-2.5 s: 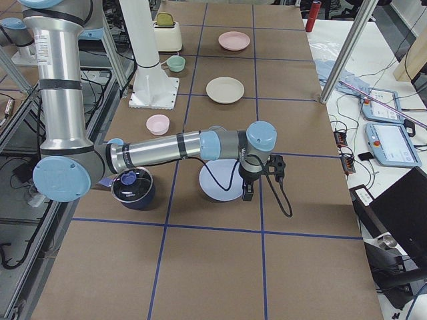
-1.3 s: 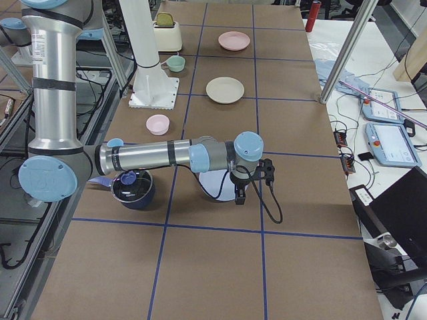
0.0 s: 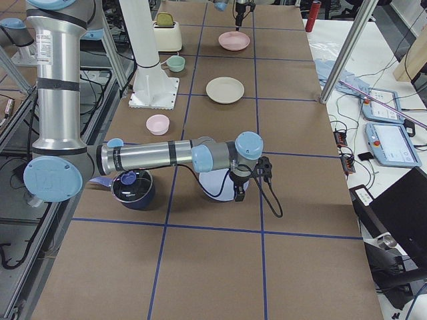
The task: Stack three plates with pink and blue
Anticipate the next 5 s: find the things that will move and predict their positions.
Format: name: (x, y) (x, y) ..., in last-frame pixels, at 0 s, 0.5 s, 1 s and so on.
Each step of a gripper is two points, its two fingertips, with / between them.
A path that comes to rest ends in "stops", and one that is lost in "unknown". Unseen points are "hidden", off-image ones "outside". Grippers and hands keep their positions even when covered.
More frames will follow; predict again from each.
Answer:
pink plate: (234, 41) (235, 42) (236, 43) (236, 49) (234, 59) (230, 70) (227, 81) (225, 89) stops
left gripper (far arm): (238, 31)/(238, 29) (238, 33)/(238, 31) (238, 34)/(238, 33) (236, 40)/(236, 39) (233, 49)/(233, 47) (232, 56)/(232, 54) (230, 62)/(230, 60) (230, 66)/(230, 62) (233, 59)/(233, 56) (234, 56)/(234, 53) (234, 55)/(234, 52)
right gripper (near arm): (239, 201)/(240, 195) (239, 201)/(240, 195) (239, 201)/(240, 195) (240, 200)/(240, 194) (240, 198)/(240, 192) (239, 197)/(239, 192) (239, 197)/(239, 191) (238, 198)/(238, 192) (236, 207)/(236, 200) stops

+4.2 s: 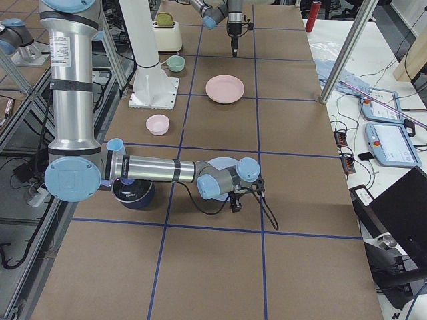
light blue plate: (224, 179) (224, 178) (226, 172) (232, 154) (234, 122) (235, 90) (228, 81) (226, 83) (225, 86) stops
left gripper (far arm): (234, 57)/(234, 53) (234, 56)/(234, 53) (233, 55)/(233, 51) (234, 52)/(234, 48) (237, 46)/(237, 43) (241, 40)/(241, 37) (242, 38)/(242, 36) (242, 38)/(242, 36) (242, 39)/(242, 36) (244, 32)/(244, 29) (247, 19)/(247, 17)
right gripper (near arm): (236, 211)/(235, 204) (236, 207)/(236, 202) (237, 199)/(237, 196) (238, 179)/(238, 176) (234, 141)/(234, 139) (231, 104)/(231, 102) (221, 94)/(221, 92) (220, 102)/(220, 99) (220, 114)/(221, 110) (228, 136)/(228, 131) (239, 166)/(240, 160)

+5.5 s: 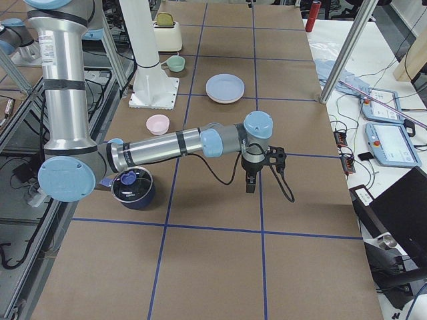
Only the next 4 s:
right gripper (near arm): (250, 193)/(251, 187) (242, 204)/(243, 198) (239, 205)/(240, 199) (238, 205)/(238, 199) (238, 202)/(239, 196) (239, 198)/(240, 192) (241, 197)/(242, 191) (243, 196)/(244, 190) (246, 195)/(246, 189)

